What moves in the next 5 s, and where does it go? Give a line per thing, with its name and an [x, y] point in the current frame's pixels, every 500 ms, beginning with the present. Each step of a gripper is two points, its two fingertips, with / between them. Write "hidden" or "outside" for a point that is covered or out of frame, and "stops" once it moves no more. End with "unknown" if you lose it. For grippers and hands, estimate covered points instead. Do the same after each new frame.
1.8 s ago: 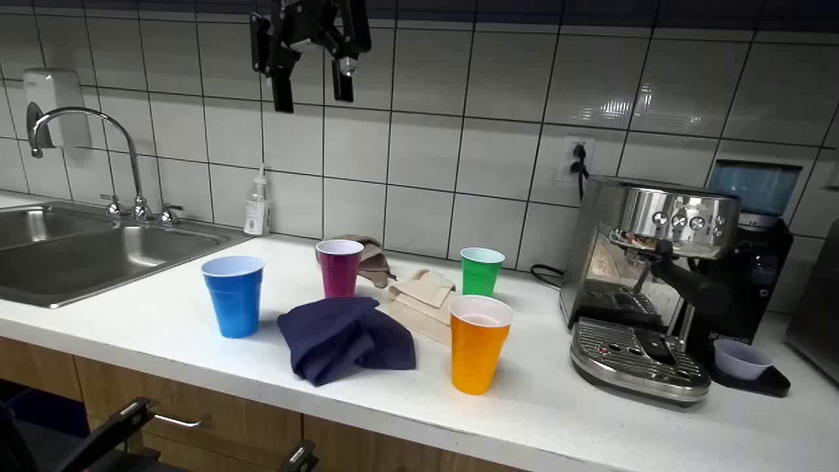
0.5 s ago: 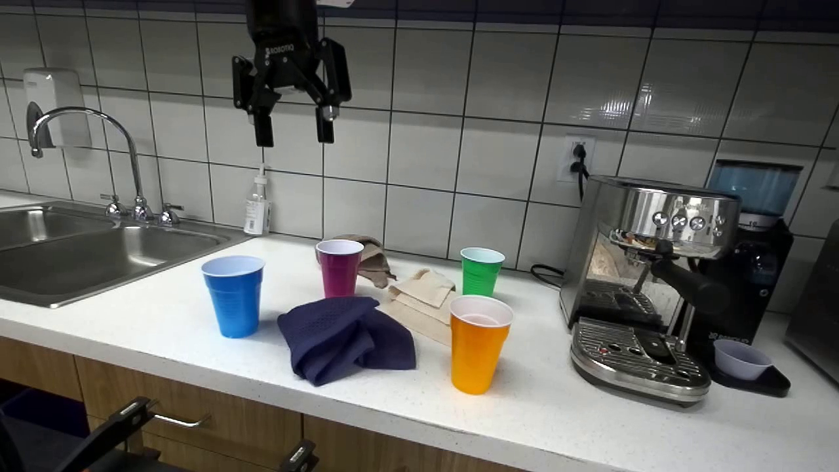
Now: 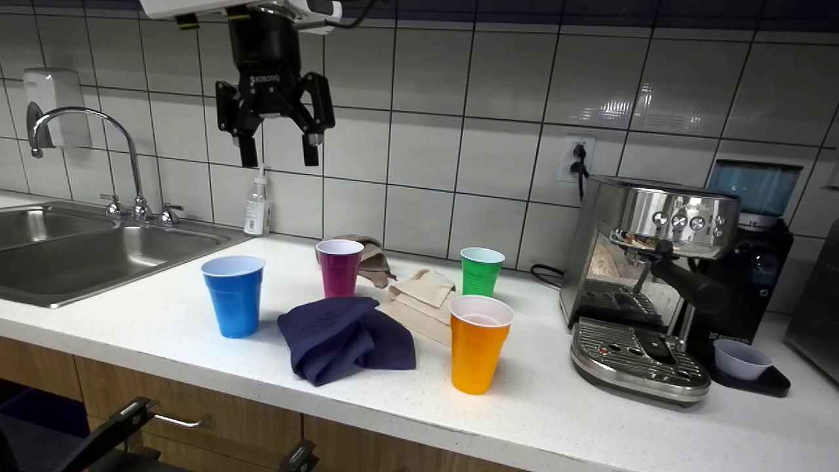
blue plastic cup: [235, 296] [235, 296] [235, 296] [235, 296] [235, 296] [235, 296] [235, 296] [236, 297] [235, 284] [250, 252] [271, 214]
gripper: [311, 166]/[253, 167] [302, 193]/[244, 192] [295, 220]/[239, 218] [292, 247]/[238, 244] [292, 264]/[239, 261] [286, 277]/[234, 275] [276, 286]/[243, 284] [262, 286]/[258, 286] [260, 276]/[257, 276] [259, 237]/[256, 237] [290, 201]/[288, 200]

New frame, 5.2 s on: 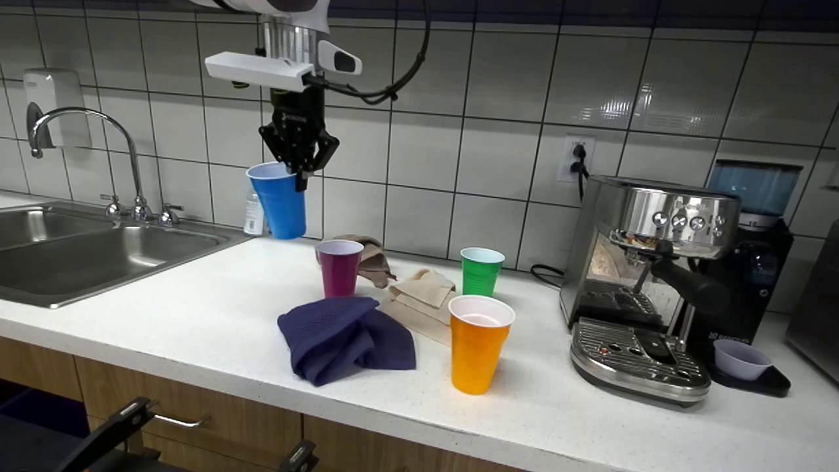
blue plastic cup: [279, 199] [300, 196] [320, 193] [329, 199] [331, 206] [332, 211] [332, 220] [332, 228] [333, 235] [334, 241] [335, 248]
gripper: [302, 191]/[299, 191] [324, 179]/[322, 178] [341, 187]/[339, 186] [350, 193]/[348, 192] [350, 199]/[348, 199] [352, 204]/[350, 204] [352, 213]/[350, 213] [352, 220]/[350, 219] [352, 229]/[350, 228] [352, 237]/[350, 236] [353, 242]/[350, 242]

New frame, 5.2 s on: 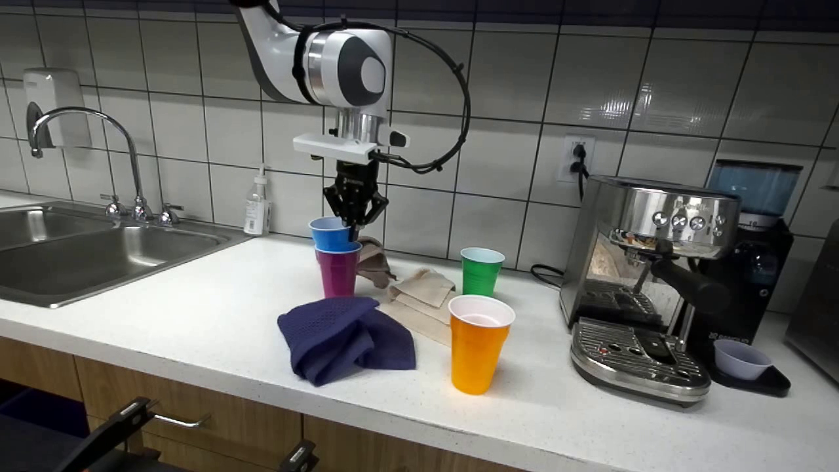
gripper: [354, 243]/[351, 242] [366, 242]/[342, 236] [397, 231]/[357, 223] [442, 226]/[399, 222] [458, 226]/[413, 224] [458, 227]/[413, 225] [460, 237]/[417, 234] [473, 242]/[432, 239] [480, 249]/[442, 245] [486, 256]/[448, 252] [483, 259]/[459, 257]

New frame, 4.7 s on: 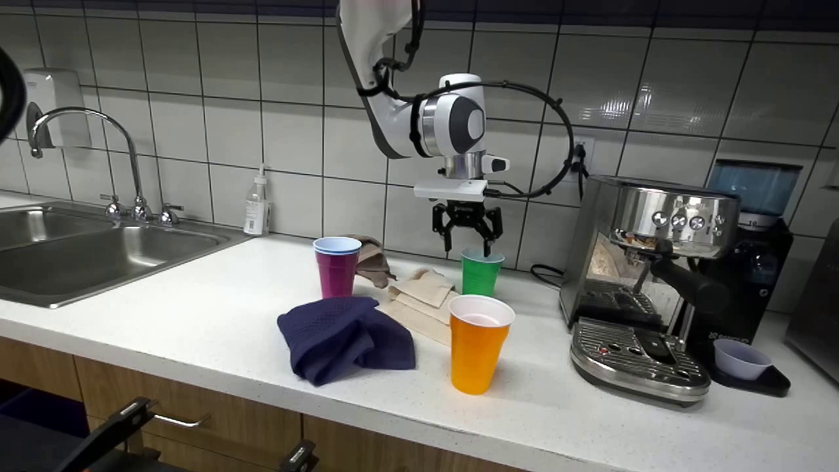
green plastic cup: [480, 274] [482, 273] [484, 273] [488, 264] [493, 250] [491, 239] [480, 228] [453, 216] [426, 206] [399, 197] [374, 191]
gripper: [487, 257]/[450, 253] [479, 260]/[463, 258] [472, 260]/[470, 260] [478, 247]/[476, 247] [481, 234]/[479, 234] [479, 222]/[478, 222] [467, 212]/[465, 212] [438, 199]/[436, 199] [412, 184]/[410, 184] [383, 175]/[381, 175] [354, 173]/[351, 172]

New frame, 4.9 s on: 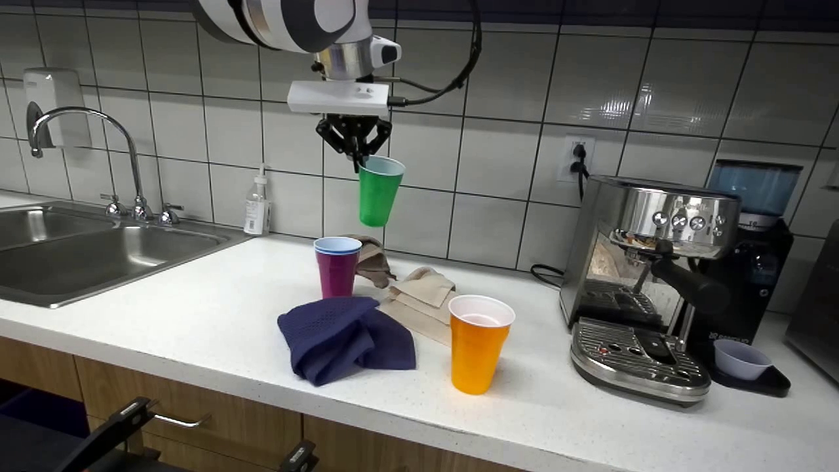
green plastic cup: [379, 190] [359, 194] [342, 197] [340, 201] [343, 207] [343, 212] [343, 218] [342, 225] [340, 232] [339, 239] [338, 246]
gripper: [362, 172]/[360, 172] [335, 174]/[333, 174] [326, 175]/[324, 175] [323, 179]/[321, 179] [326, 185]/[324, 185] [327, 191]/[325, 191] [327, 197]/[325, 198] [325, 206]/[322, 206] [321, 215]/[319, 215] [319, 222]/[316, 222] [319, 231]/[316, 231]

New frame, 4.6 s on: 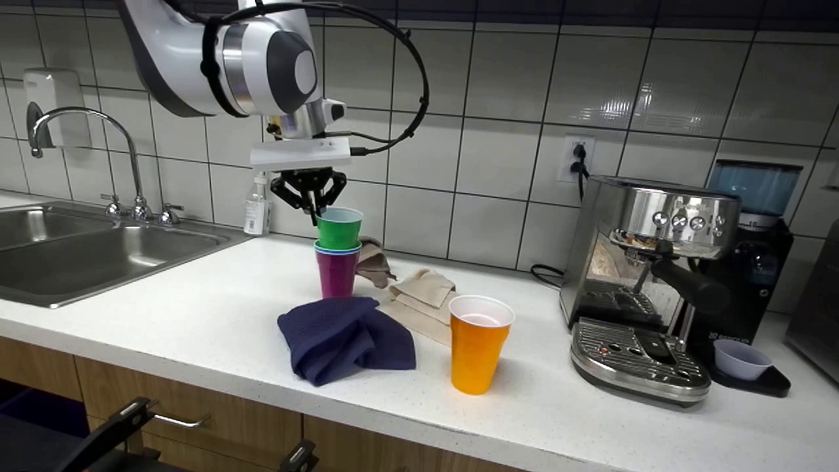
green plastic cup: [338, 240] [338, 248] [338, 256] [338, 262] stops
gripper: [318, 223]/[316, 224] [318, 232]/[316, 232] [319, 232]/[317, 232] [336, 228]/[310, 232] [347, 220]/[301, 226] [356, 215]/[310, 219] [388, 208]/[342, 210] [426, 208]/[379, 210] [433, 208]/[385, 209] [440, 211]/[392, 211] [450, 219]/[400, 217]

